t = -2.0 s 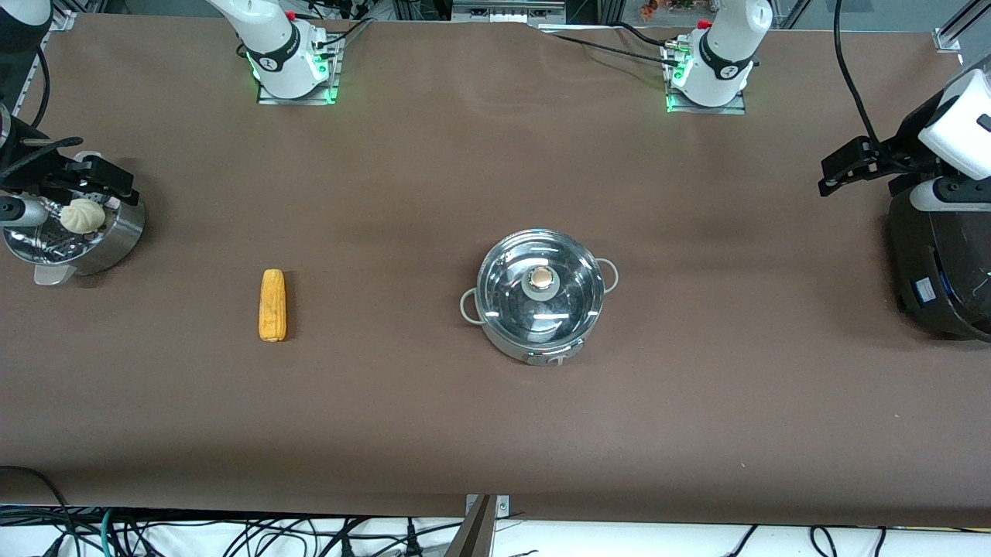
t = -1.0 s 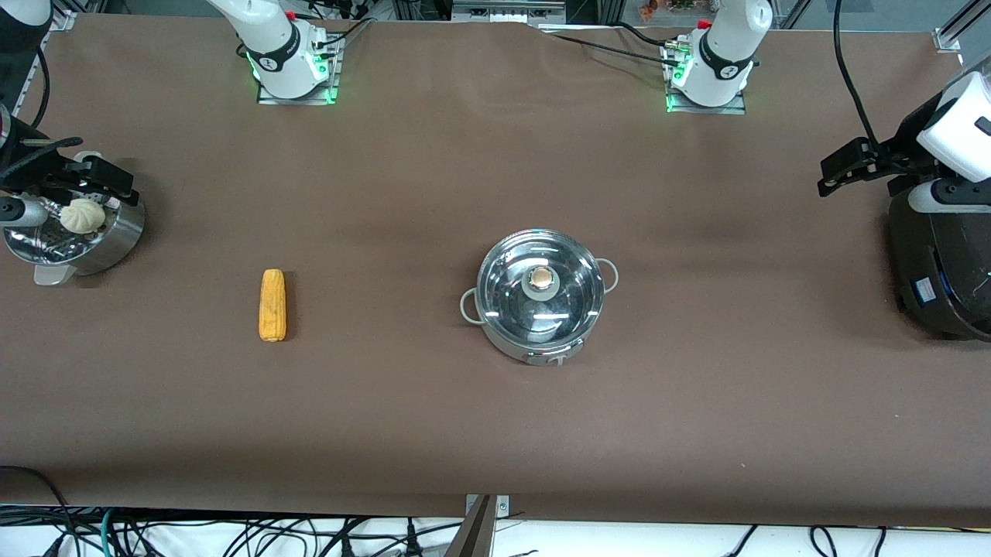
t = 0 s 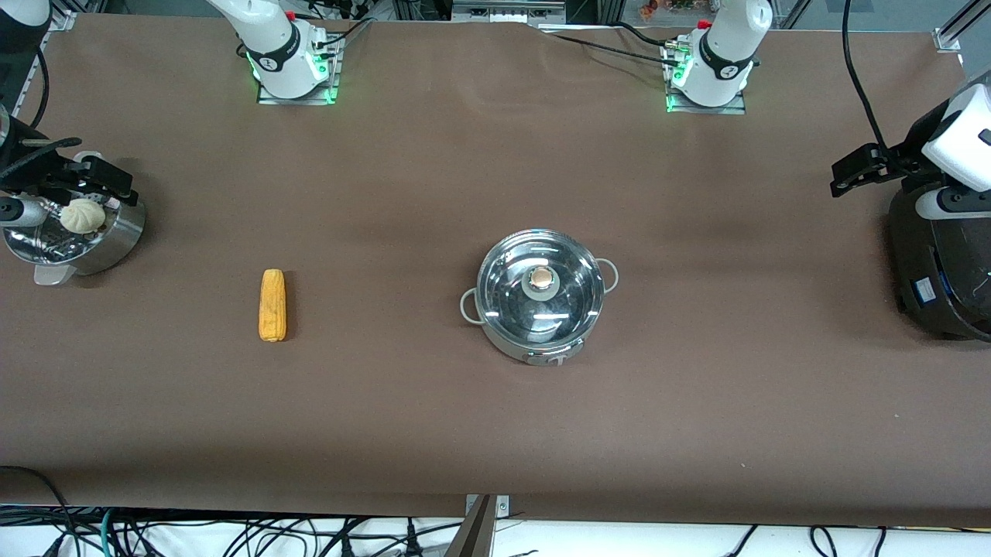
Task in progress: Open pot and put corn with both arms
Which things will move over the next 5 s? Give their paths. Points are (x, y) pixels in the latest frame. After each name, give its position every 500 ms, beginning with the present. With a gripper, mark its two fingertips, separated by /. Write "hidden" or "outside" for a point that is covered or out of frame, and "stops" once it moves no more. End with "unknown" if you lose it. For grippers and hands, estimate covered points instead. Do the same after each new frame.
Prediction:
robot's left gripper: (835, 190)/(902, 187) (835, 189)/(901, 187) (834, 189)/(901, 187) (833, 189)/(899, 187) (832, 189)/(899, 187) (828, 188)/(894, 187) (803, 183)/(869, 185) (780, 179)/(847, 184) (747, 197)/(808, 204) (646, 223)/(701, 223) (544, 245)/(594, 238)
robot's right gripper: (71, 200)/(132, 201) (71, 200)/(132, 201) (63, 200)/(125, 201) (79, 212)/(139, 213) (97, 236)/(155, 237) (122, 260)/(176, 260) (143, 278)/(196, 276) (182, 303)/(230, 301) (208, 313)/(253, 311) (217, 316)/(261, 314) (223, 320)/(266, 318)

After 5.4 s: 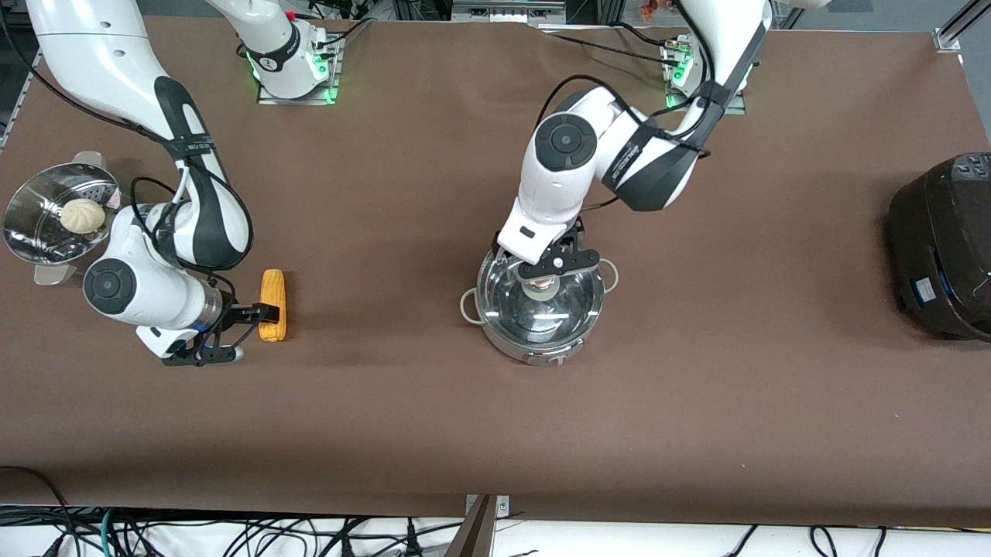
yellow corn cob: (273, 305) (273, 305) (273, 305) (273, 305) (273, 305) (285, 302) (302, 297) (385, 277) (484, 263) (524, 273) (533, 279)
glass pot lid with knob: (540, 288) (540, 288) (540, 288) (540, 288) (540, 288) (609, 286) (704, 284) (767, 299) (751, 298) (744, 296) (742, 297)
robot's left gripper: (511, 259)/(557, 250) (522, 278)/(568, 268) (523, 284)/(566, 275) (523, 282)/(558, 275) (528, 282)/(552, 277) (567, 287)/(592, 281) (705, 278)/(733, 278) (766, 289)/(791, 294) (748, 288)/(770, 293) (741, 285)/(763, 290) (737, 284)/(770, 291)
robot's right gripper: (230, 322)/(273, 319) (241, 320)/(281, 317) (244, 319)/(284, 316) (247, 316)/(287, 314) (250, 314)/(288, 311) (262, 314)/(281, 313) (279, 310)/(296, 310) (374, 286)/(389, 289) (474, 269)/(489, 273) (516, 281)/(531, 284) (527, 285)/(542, 288)

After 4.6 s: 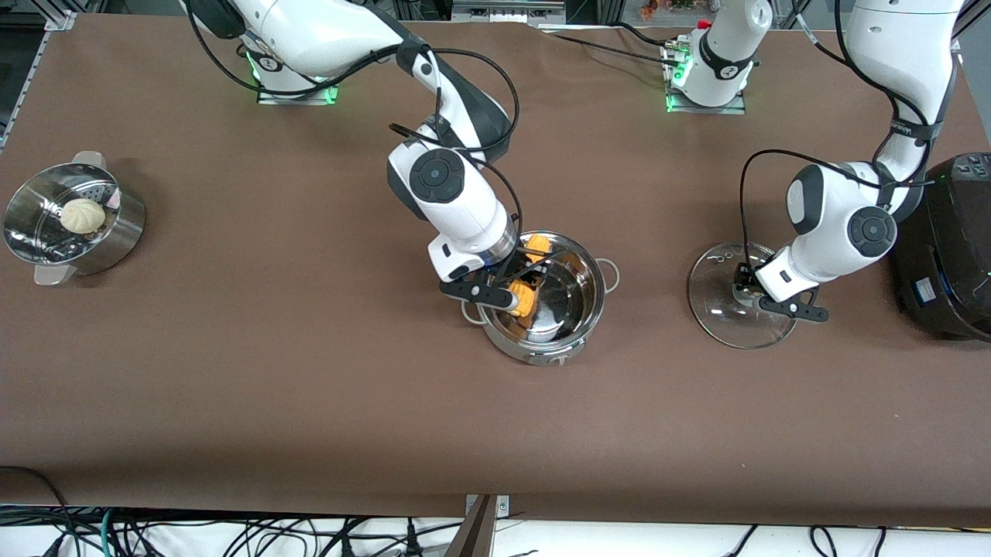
yellow corn cob: (530, 275) (534, 280) (533, 283) (533, 290) (532, 301) stops
robot's left gripper: (741, 285)/(763, 290) (736, 282)/(774, 290) (750, 270)/(793, 278) (810, 247)/(862, 254) (868, 181)/(932, 189) (864, 167)/(933, 175) (867, 177)/(938, 185) (865, 190)/(936, 200) stops
robot's right gripper: (518, 283)/(533, 286) (525, 287)/(540, 290) (520, 293)/(535, 294) (515, 289)/(545, 290) (507, 288)/(551, 291) (437, 300)/(487, 301) (323, 312)/(375, 319) (204, 284)/(254, 299) (103, 244)/(156, 257) (55, 201)/(109, 217) (48, 178)/(107, 184)

